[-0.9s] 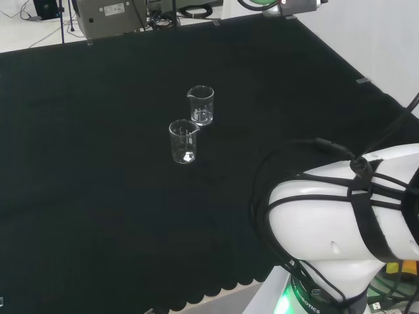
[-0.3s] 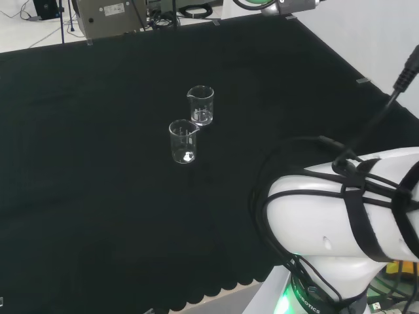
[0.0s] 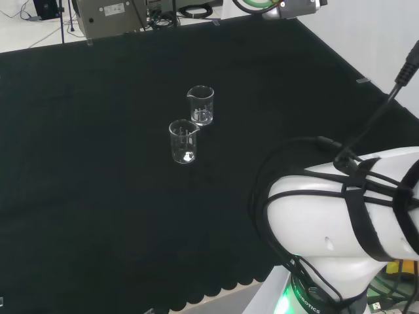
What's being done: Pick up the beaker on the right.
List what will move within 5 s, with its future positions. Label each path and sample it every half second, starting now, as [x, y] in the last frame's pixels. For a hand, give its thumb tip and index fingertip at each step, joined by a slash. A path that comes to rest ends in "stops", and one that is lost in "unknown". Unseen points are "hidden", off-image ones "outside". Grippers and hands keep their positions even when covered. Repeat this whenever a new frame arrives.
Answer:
white and black robot hand: outside outside [219, 25]/[227, 1] [220, 59]/[228, 31] [212, 65]/[218, 37] [213, 82]/[217, 58] [213, 94]/[216, 70] [210, 100]/[211, 75] [205, 103]/[205, 77] [200, 107]/[199, 79] [195, 109]/[194, 82]

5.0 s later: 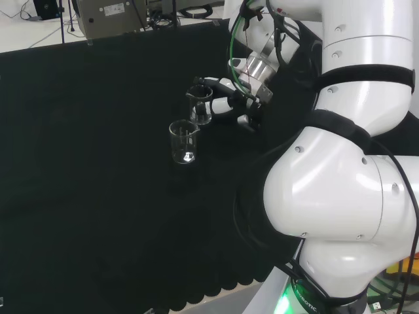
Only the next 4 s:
clear glass beaker: [200, 105] [199, 106] [199, 106] [199, 105] [201, 102] [203, 95] [207, 86] [216, 85] [221, 84]
white and black robot hand: [195, 109]/[194, 82] [194, 111]/[195, 85] [193, 110]/[195, 86] [192, 109]/[195, 87] [192, 106]/[197, 87] [193, 99]/[200, 82] [199, 91]/[203, 73] [210, 91]/[210, 71] [216, 90]/[215, 71]

